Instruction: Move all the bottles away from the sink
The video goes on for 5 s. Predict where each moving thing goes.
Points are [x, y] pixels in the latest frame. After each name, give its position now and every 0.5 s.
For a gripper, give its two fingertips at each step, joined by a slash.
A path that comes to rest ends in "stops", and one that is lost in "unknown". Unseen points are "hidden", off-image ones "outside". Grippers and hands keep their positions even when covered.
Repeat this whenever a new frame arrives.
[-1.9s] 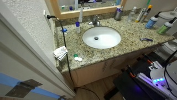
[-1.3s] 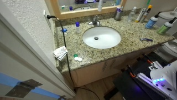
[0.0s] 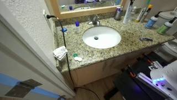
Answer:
white and blue tube: [127, 14] [125, 20] [133, 17] [148, 12] [154, 12] [152, 15] [150, 18] [150, 20] [152, 21] [154, 22] [156, 22]
gripper: [131, 5]/[130, 4] [128, 13]/[128, 13] [135, 9]/[134, 9] [162, 3]/[162, 3] [162, 6]/[162, 6] [149, 14]/[149, 14] [143, 14]/[143, 14] [156, 15]/[156, 15] [156, 16]/[156, 16] [160, 16]/[160, 16] [162, 17]/[162, 16]

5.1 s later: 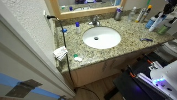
gripper: [162, 17]/[162, 16] [163, 17]/[161, 15] [162, 16]/[158, 11] [159, 15]/[153, 9] [153, 15]/[146, 10] [138, 16]/[130, 12] [127, 18]/[117, 15] [121, 18]/[111, 15] [104, 15]/[93, 13] [103, 14]/[91, 12] [90, 12]/[80, 10]

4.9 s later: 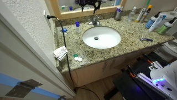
small white bottle with blue cap: [78, 28] [78, 28] [78, 28] [78, 28] [78, 28] [78, 28] [79, 26] [84, 17] [90, 8] [109, 8] [119, 8]
gripper: [93, 13]/[83, 11] [90, 13]/[80, 12] [87, 22]/[77, 22] [83, 23]/[74, 21] [82, 23]/[73, 21] [83, 26]/[74, 24] [81, 26]/[76, 25] [81, 24]/[77, 23] [93, 5]/[88, 5] [112, 6]/[108, 4] [117, 8]/[113, 6]

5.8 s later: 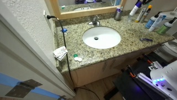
small white bottle with blue cap: [136, 9] [140, 11] [147, 18] [151, 22] [152, 23] [153, 25] [152, 24] [150, 22] [149, 21] [150, 22] [152, 25]
gripper: [139, 7]/[136, 5] [143, 10]/[141, 7] [151, 18]/[148, 15] [155, 21]/[153, 19] [156, 22]/[154, 19] [157, 23]/[155, 21] [156, 24]/[155, 22] [152, 20]/[151, 17] [152, 20]/[151, 18] [152, 20]/[151, 18] [155, 25]/[155, 22]

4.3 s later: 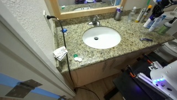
small white bottle with blue cap: [149, 21] [151, 23] [152, 27] [152, 29] stops
gripper: [152, 20]/[151, 18] [154, 23]/[154, 20] [156, 26]/[156, 24] [154, 28]/[155, 26] [153, 28]/[154, 26] [152, 29]/[154, 25] [151, 27]/[152, 22] [146, 26]/[147, 20] [153, 20]/[153, 14] [160, 7]/outside [159, 6]/outside

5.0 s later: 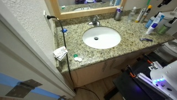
white tube with yellow cap: [140, 15] [140, 15] [140, 15] [140, 15] [140, 15] [140, 15] [140, 15] [140, 15] [143, 12] [150, 3] [160, 0]
gripper: [159, 6]/outside [151, 1]/outside [150, 2]/outside [148, 3]/outside [145, 8]/[141, 4] [146, 10]/[142, 5] [143, 14]/[140, 10] [142, 13]/[140, 11] [142, 10]/[142, 10] outside outside

